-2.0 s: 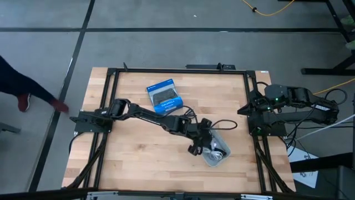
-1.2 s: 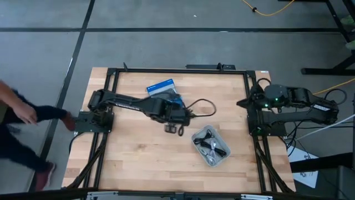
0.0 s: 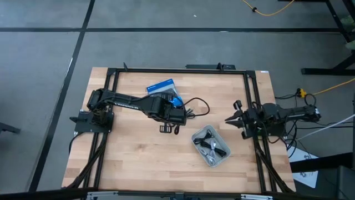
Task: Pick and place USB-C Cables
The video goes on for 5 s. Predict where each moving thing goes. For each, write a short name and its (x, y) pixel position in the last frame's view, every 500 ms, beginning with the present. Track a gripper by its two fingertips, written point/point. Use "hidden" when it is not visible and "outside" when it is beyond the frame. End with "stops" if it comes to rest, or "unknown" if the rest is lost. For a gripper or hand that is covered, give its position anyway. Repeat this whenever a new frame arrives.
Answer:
black coiled USB cable: (185, 117) (185, 117) (185, 117) (185, 117) (185, 117) (181, 119) (175, 120) (186, 128) (196, 135) (205, 141) (208, 144)
robot's left gripper: (171, 110)/(171, 114) (171, 110)/(171, 114) (181, 119)/(182, 123) (178, 119)/(179, 125) (177, 116)/(178, 123) (173, 123)/(174, 128) (172, 127)/(172, 127) (186, 125)/(186, 125) (196, 134)/(196, 134) (202, 142)/(202, 142) (206, 139)/(206, 139)
robot's right gripper: (226, 122)/(226, 121) (223, 115)/(223, 114) (223, 116)/(223, 115) (223, 117)/(223, 116) (224, 121)/(223, 119) (224, 121)/(223, 119) (224, 121)/(223, 119) (224, 121)/(223, 119) (223, 118)/(223, 117) stops

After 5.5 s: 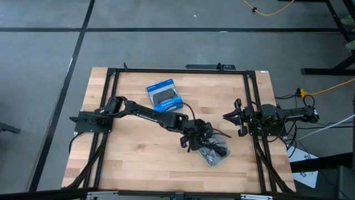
robot's left gripper: (206, 141)/(206, 141) (208, 137)/(206, 138) (212, 135)/(210, 137) (209, 134)/(206, 137) (207, 124)/(205, 127) (180, 118)/(179, 121) (158, 113)/(157, 117) (152, 111)/(152, 115) (145, 109)/(146, 112) (141, 112)/(141, 116) (141, 112)/(141, 116)

